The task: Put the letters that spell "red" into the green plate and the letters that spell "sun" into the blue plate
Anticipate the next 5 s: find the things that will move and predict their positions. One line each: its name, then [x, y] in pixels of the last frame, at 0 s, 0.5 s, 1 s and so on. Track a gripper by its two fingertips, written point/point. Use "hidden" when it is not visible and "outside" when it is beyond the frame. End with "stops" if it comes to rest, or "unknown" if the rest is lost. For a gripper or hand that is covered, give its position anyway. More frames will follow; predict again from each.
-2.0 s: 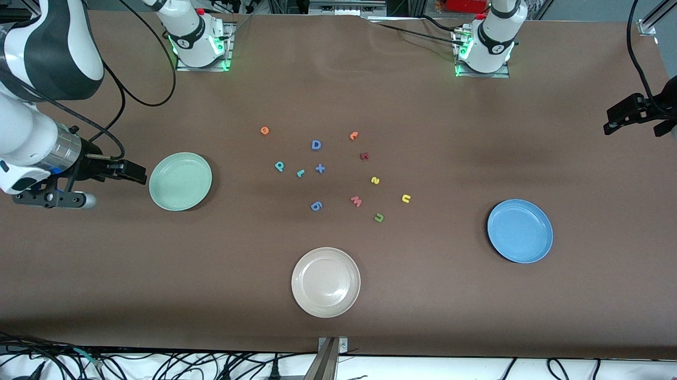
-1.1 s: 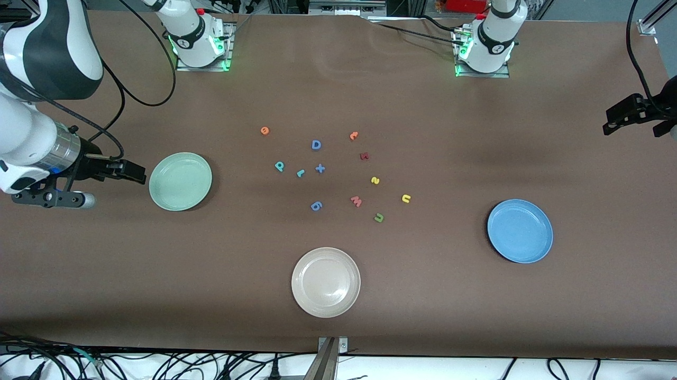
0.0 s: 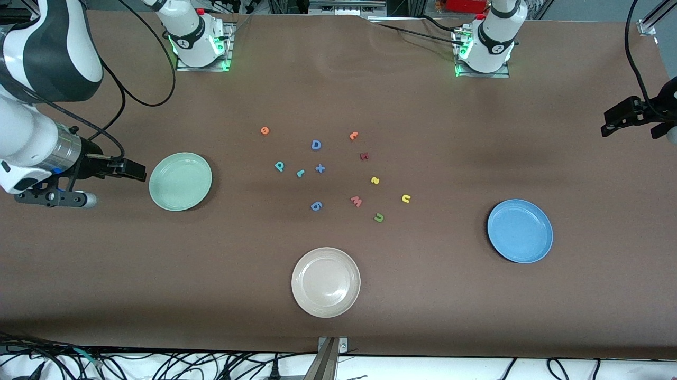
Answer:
robot's left gripper: [603, 132]/[649, 133] [603, 132]/[649, 133] [603, 132]/[649, 133] [603, 132]/[649, 133] [603, 132]/[649, 134] [603, 132]/[649, 134] [603, 132]/[648, 134] [603, 132]/[648, 134] [598, 135]/[644, 136] [551, 149]/[592, 154] [503, 180]/[536, 186]
robot's right gripper: [107, 175]/[144, 178] [109, 174]/[146, 176] [109, 174]/[146, 176] [109, 175]/[146, 178] [109, 176]/[146, 179] [110, 178]/[146, 180] [102, 179]/[140, 182] [102, 179]/[140, 182] [104, 179]/[142, 182] [136, 168]/[173, 172] [183, 144]/[216, 153]

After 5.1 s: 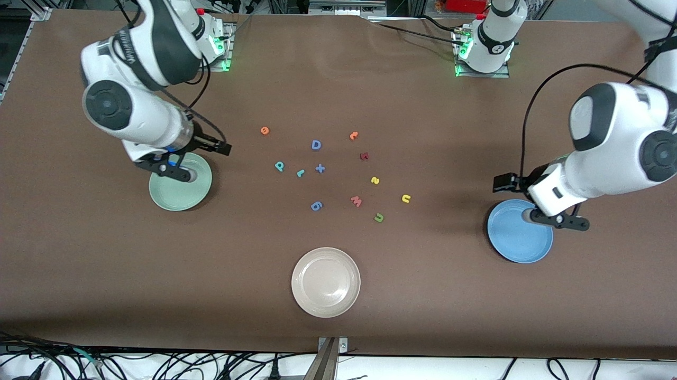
robot's left gripper: [494, 189]/[527, 195] [440, 208]/[471, 213] [410, 210]/[438, 213] [395, 203]/[422, 204] [394, 199]/[420, 199] [393, 197]/[418, 197] [397, 198]/[413, 198] [401, 199]/[409, 198] [408, 204]/[417, 203] [455, 215]/[464, 213] [511, 214]/[520, 212]
robot's right gripper: [194, 140]/[226, 150] [235, 125]/[261, 136] [240, 125]/[264, 135] [250, 125]/[271, 135] [257, 123]/[275, 132] [259, 125]/[276, 133] [258, 126]/[275, 132] [257, 128]/[272, 133] [260, 131]/[267, 133] [258, 133]/[265, 135] [227, 132]/[235, 135]

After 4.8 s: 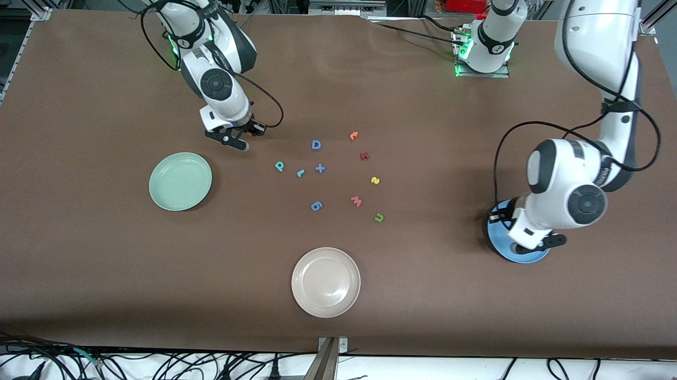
robot's left gripper: [492, 215]/[501, 213] [514, 213]/[523, 210] [512, 217]/[534, 212] [458, 220]/[486, 215] [411, 224]/[434, 208] [398, 231]/[414, 208] [377, 229]/[391, 206] [371, 228]/[384, 205] [373, 225]/[380, 211] [374, 223]/[379, 215] [377, 224]/[380, 217]
robot's right gripper: [247, 131]/[254, 134] [202, 138]/[211, 141] [180, 155]/[188, 156] [175, 165]/[183, 165] [172, 165]/[185, 165] [169, 160]/[193, 163] [206, 147]/[230, 154] [251, 147]/[274, 156] [267, 152]/[287, 160] [271, 162]/[286, 167] [271, 163]/[285, 169]

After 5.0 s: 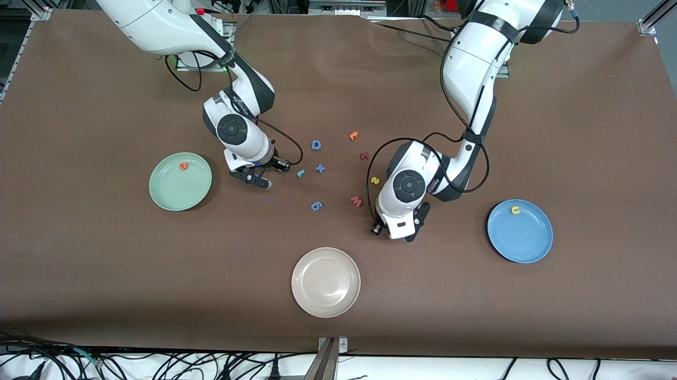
robot's left gripper: [377, 224]/[380, 217] [393, 225]/[397, 219] [446, 222]/[453, 217] [486, 214]/[493, 211] [522, 213]/[531, 211] [521, 214]/[547, 211] [482, 213]/[511, 211] [432, 205]/[460, 203] [389, 190]/[416, 186] [372, 181]/[398, 177] [367, 183]/[393, 178]

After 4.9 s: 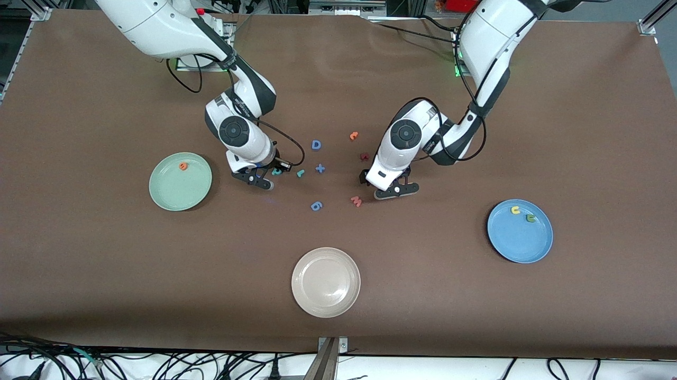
teal letter d: [276, 171] [255, 172] [236, 173] hidden hidden hidden hidden [197, 169] stops
robot's left gripper: [368, 183]/[393, 179] [367, 181]/[388, 177] [366, 179]/[382, 175] [367, 179]/[381, 176] [368, 180]/[379, 178] [369, 181]/[377, 179] [369, 181]/[377, 179] [376, 185]/[384, 182] [422, 201]/[430, 198] [480, 213]/[489, 211] [519, 216]/[528, 215]
robot's right gripper: [277, 166]/[283, 168] [273, 167]/[280, 169] [224, 166]/[231, 169] [179, 168]/[186, 169] [189, 164]/[197, 165] [187, 165]/[207, 168] [242, 160]/[262, 168] [291, 171]/[308, 180] [293, 175]/[310, 184] [289, 172]/[306, 181] [291, 166]/[306, 174]

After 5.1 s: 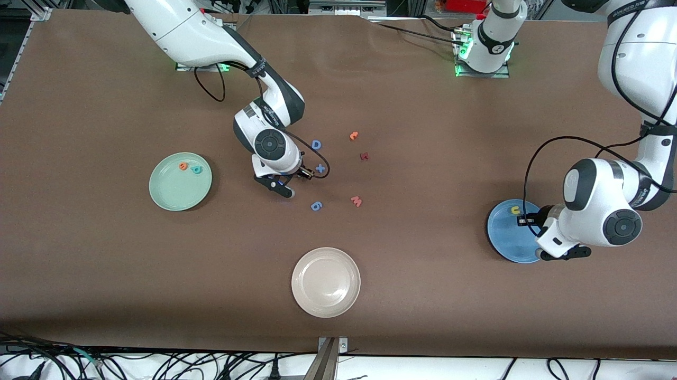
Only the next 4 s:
robot's left gripper: [520, 217]/[530, 216] [524, 223]/[552, 220] [557, 220]/[589, 222] [576, 189]/[612, 193] [569, 159]/[610, 161] [580, 140]/[622, 142] [581, 144]/[624, 144] [580, 144]/[623, 144] [586, 144]/[629, 144]
robot's right gripper: [291, 166]/[305, 174] [297, 169]/[300, 170] [287, 163]/[290, 164] [215, 171]/[218, 172] [169, 180]/[172, 180] [162, 178]/[170, 178] [146, 179]/[175, 179] [103, 169]/[141, 169] [62, 149]/[105, 150]

